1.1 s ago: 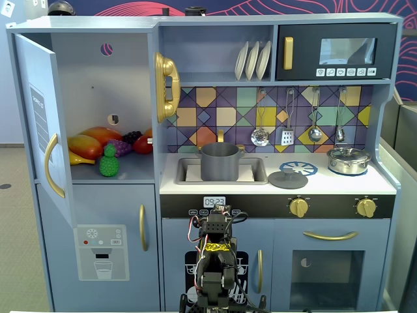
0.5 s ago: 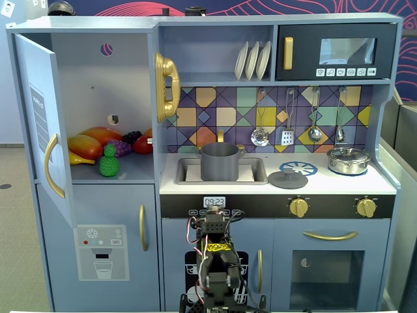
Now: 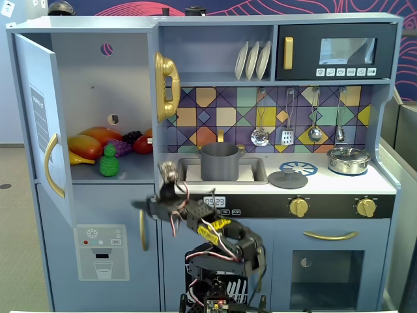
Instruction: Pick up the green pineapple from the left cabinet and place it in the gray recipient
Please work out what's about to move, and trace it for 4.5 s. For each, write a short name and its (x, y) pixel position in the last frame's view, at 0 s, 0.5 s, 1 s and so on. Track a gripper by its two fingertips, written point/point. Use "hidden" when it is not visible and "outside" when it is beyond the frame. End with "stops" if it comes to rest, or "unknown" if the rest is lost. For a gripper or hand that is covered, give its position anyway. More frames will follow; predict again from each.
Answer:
green toy pineapple: (109, 161) (109, 161) (109, 161) (109, 160) (120, 151) (166, 133) (207, 119) hidden hidden hidden
robot gripper: (131, 204)/(134, 203) (110, 178)/(117, 175) (99, 171)/(120, 164) (96, 166)/(116, 160) (110, 154)/(128, 150) (155, 134)/(175, 133) (199, 121)/(218, 123) (207, 131)/(223, 132) (208, 132)/(223, 132) (215, 178)/(221, 178)

